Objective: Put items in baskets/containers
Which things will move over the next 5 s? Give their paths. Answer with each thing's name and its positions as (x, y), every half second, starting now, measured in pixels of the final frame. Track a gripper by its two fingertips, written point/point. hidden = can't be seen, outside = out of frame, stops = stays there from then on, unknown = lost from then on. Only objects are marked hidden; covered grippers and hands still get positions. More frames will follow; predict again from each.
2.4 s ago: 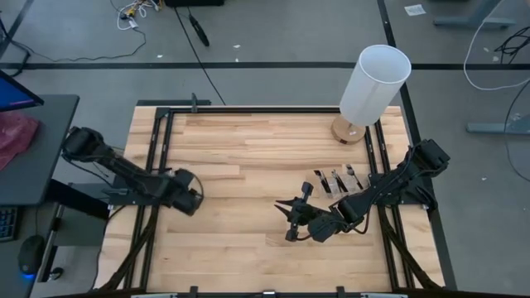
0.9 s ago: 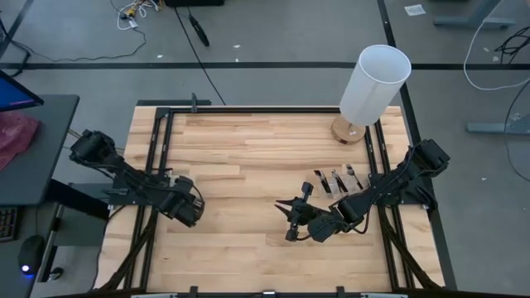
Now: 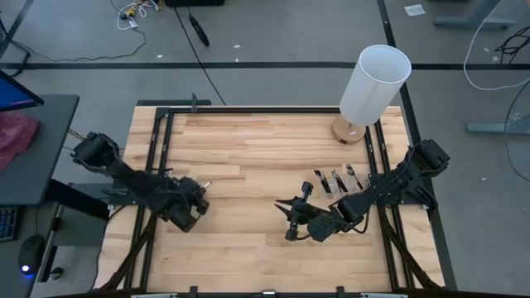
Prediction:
thin makeup brush: (200, 189) (199, 190) (200, 191) (202, 202) (219, 204) (243, 208) (250, 210) (250, 210) (251, 210) hidden hidden
robot's left gripper: (201, 187)/(206, 191) (202, 190)/(205, 194) (203, 193)/(203, 194) (207, 200)/(207, 200) (224, 204)/(224, 205) (250, 207)/(249, 208) (255, 209)/(255, 210) (255, 208)/(255, 209) (256, 206)/(256, 208) (256, 203)/(255, 210) (256, 199)/(255, 215)
robot's right gripper: (275, 204)/(276, 200) (275, 203)/(276, 200) (275, 203)/(276, 200) (275, 203)/(276, 200) (271, 205)/(272, 202) (269, 208)/(270, 200) (265, 218)/(265, 209) (265, 214)/(264, 210) (264, 213)/(264, 210) (269, 209)/(269, 208) (325, 192)/(325, 192)

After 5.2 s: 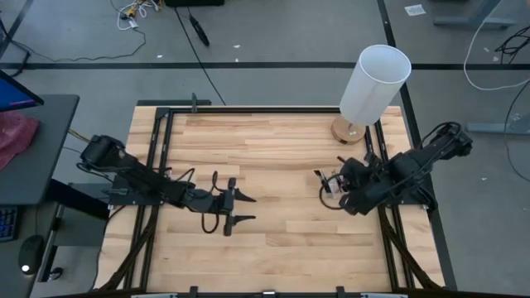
robot's left gripper: (257, 201)/(256, 216) (258, 202)/(257, 216) (258, 200)/(258, 215) (258, 200)/(258, 215) (258, 200)/(258, 215) (257, 199)/(258, 213) (198, 191)/(206, 200) (180, 187)/(181, 187) (167, 176)/(167, 176) (170, 165)/(170, 165) (168, 171)/(168, 171)
robot's right gripper: (343, 183)/(343, 183) (359, 176)/(359, 176) (359, 169)/(359, 169) (363, 173)/(363, 173) (360, 178)/(363, 175) (329, 166)/(334, 160) (279, 192)/(281, 183) (277, 202)/(278, 193) (277, 203)/(277, 195) (278, 207)/(279, 199) (279, 210)/(279, 202)

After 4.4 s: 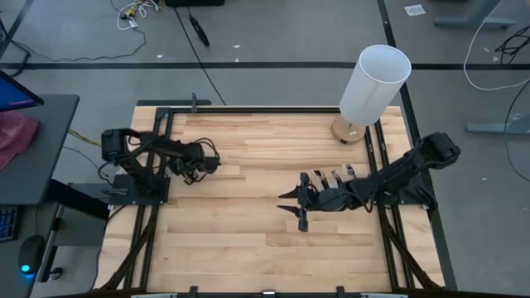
slim dark-handled makeup brush: (169, 184) (172, 189) (175, 193) hidden hidden (193, 191) (199, 194) (207, 207) (210, 200) stops
robot's left gripper: (171, 165)/(171, 165) (167, 169)/(167, 169) (171, 174)/(171, 174) (181, 175)/(182, 175) (186, 183)/(194, 188) (196, 188)/(202, 192) (202, 195)/(202, 195) (211, 205)/(211, 205) (215, 199)/(215, 199) (215, 196)/(216, 198) (211, 188)/(213, 192)

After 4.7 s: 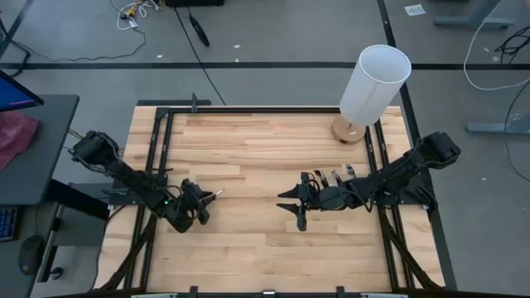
slim dark-handled makeup brush: (210, 197) (210, 197) (210, 197) (214, 199) (225, 205) (237, 210) (245, 211) (253, 212) hidden hidden hidden
robot's left gripper: (214, 194)/(216, 198) (212, 191)/(214, 195) (213, 195)/(215, 198) (214, 195)/(214, 195) (221, 206)/(221, 206) (242, 208)/(242, 209) (260, 210)/(259, 211) (260, 210)/(259, 211) (261, 206)/(260, 211) stops
robot's right gripper: (277, 205)/(278, 197) (277, 205)/(278, 197) (277, 205)/(278, 196) (277, 205)/(278, 197) (277, 205)/(278, 197) (271, 210)/(271, 201) (259, 221)/(260, 210) (260, 216)/(260, 210) (272, 208)/(272, 207) (343, 188)/(344, 188) (359, 184)/(360, 183)

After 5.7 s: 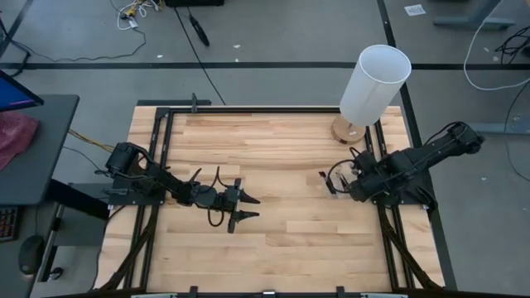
robot's right gripper: (361, 178)/(362, 178) (360, 176)/(360, 176) (359, 175)/(359, 175) (351, 172)/(352, 172) (352, 176)/(352, 176) (353, 179)/(353, 178) (357, 180)/(357, 179) (358, 182)/(358, 182) (358, 183)/(359, 182) (360, 187)/(365, 181) (354, 208)/(357, 201)

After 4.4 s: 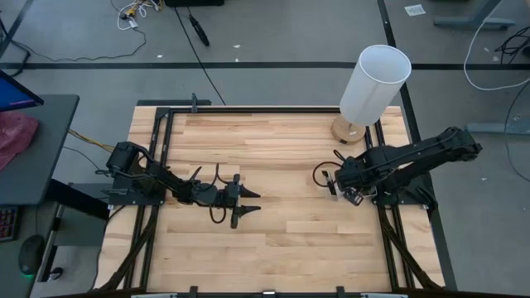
slim dark-handled makeup brush: hidden hidden (345, 184) (344, 177) (344, 174) stops
clear plastic brush organizer: (348, 187) (348, 187) (347, 187) (345, 180) (345, 177) stops
robot's right gripper: (362, 186)/(365, 182) (351, 204)/(355, 196) (355, 208)/(355, 207) (350, 195)/(350, 195) (355, 199)/(355, 199) (361, 193)/(361, 193) (361, 188)/(361, 188) (359, 188)/(359, 188) (321, 208)/(321, 208) (327, 187)/(327, 187) (328, 184)/(328, 184)

